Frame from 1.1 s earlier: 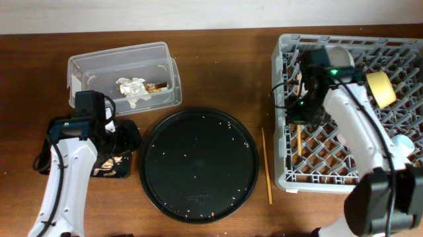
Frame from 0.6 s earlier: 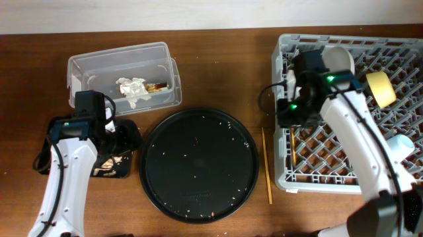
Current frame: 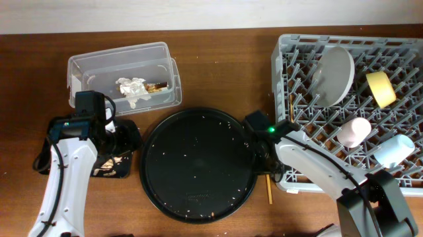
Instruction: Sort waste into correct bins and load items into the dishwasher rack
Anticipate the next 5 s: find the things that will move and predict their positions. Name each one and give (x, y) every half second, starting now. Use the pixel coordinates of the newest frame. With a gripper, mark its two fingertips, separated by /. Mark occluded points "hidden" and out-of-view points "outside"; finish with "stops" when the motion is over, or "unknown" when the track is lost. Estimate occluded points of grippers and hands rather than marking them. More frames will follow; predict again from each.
wooden chopstick: (267, 166) (267, 166) (267, 166) (278, 151) (293, 132) (309, 112) (298, 125) (292, 132) stops
round black tray: (199, 165) (199, 165) (197, 165) (194, 165) (191, 165) stops
robot's left gripper: (110, 158)/(141, 144) (110, 158)/(141, 144) (110, 158)/(141, 144) (110, 158)/(141, 144) (110, 158)/(141, 144) (110, 158)/(141, 144) (110, 158)/(141, 143) (124, 154)/(159, 152) (110, 168)/(149, 169) stops
robot's right gripper: (263, 169)/(274, 169) (267, 166)/(278, 164) (261, 169)/(272, 167) (251, 174)/(260, 173) (261, 170)/(261, 170) (307, 115)/(307, 115) (289, 126)/(300, 125) (298, 115)/(329, 116) (309, 146)/(346, 145) (303, 136)/(341, 132) (293, 147)/(327, 142)

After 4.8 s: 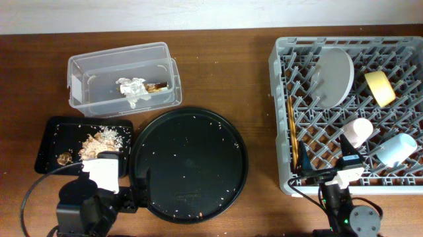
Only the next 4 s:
robot's left gripper: (110, 168)/(149, 170) (110, 168)/(149, 170) (106, 167)/(146, 168) (114, 145)/(151, 147) (118, 149)/(153, 151) stops
robot's right gripper: (301, 141)/(339, 135) (293, 147)/(327, 142) stops

